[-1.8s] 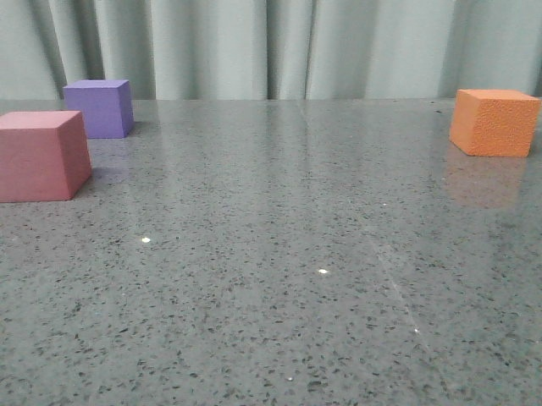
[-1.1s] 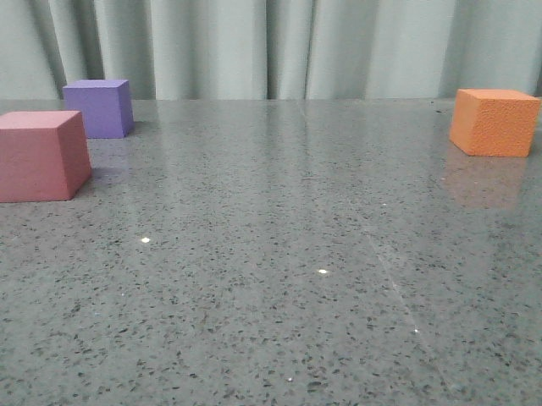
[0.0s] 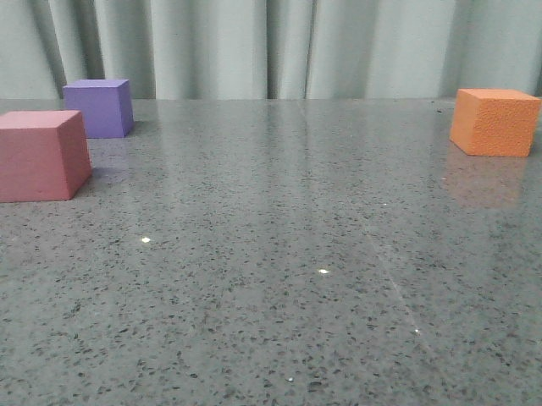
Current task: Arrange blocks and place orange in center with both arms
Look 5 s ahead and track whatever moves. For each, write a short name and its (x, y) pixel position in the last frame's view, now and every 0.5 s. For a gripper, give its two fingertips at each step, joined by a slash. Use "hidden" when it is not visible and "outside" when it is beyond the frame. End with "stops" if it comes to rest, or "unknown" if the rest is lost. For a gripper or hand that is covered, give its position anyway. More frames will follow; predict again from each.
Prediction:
orange block: (495, 122) (495, 122) (495, 122) (495, 122) (495, 122) (495, 122) (495, 122) (485, 112) (437, 65) (366, 72) (279, 113)
robot's right gripper: outside outside outside outside (486, 10)/outside (468, 68)/(525, 72) (458, 113)/(513, 116) (460, 117)/(506, 120) (431, 63)/(475, 71) (295, 47)/(338, 58) (235, 107)/(279, 119)

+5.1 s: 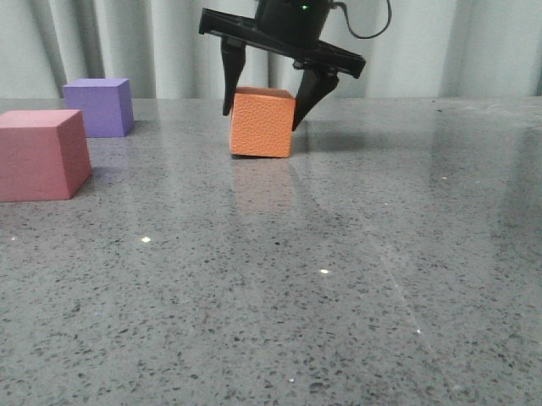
robot's left gripper: outside outside outside outside outside outside outside outside (231, 27)/(251, 36) (246, 66)/(267, 75) (251, 101)/(271, 111)
robot's right gripper: (233, 106)/(282, 120) (230, 95)/(282, 111) outside/(289, 7) outside outside outside outside outside outside outside outside

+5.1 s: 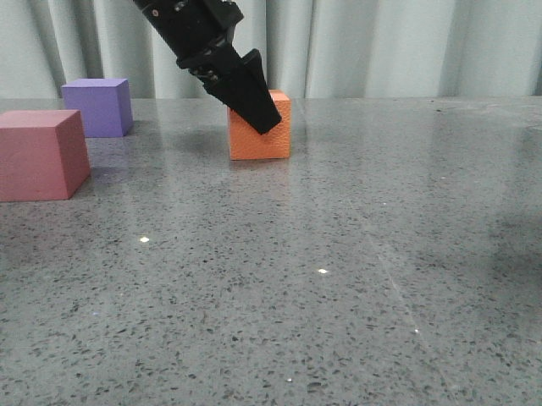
orange block: (259, 124) (258, 124) (234, 45) hidden (59, 10) (57, 66) (64, 107) (69, 122) stops
robot's left gripper: (251, 103)/(270, 113) (254, 110)/(265, 116) (221, 37)/(244, 37) outside (41, 5)/(84, 4) (29, 74)/(74, 70) (48, 97)/(91, 90) (54, 121)/(97, 115) (44, 116)/(109, 106) outside outside

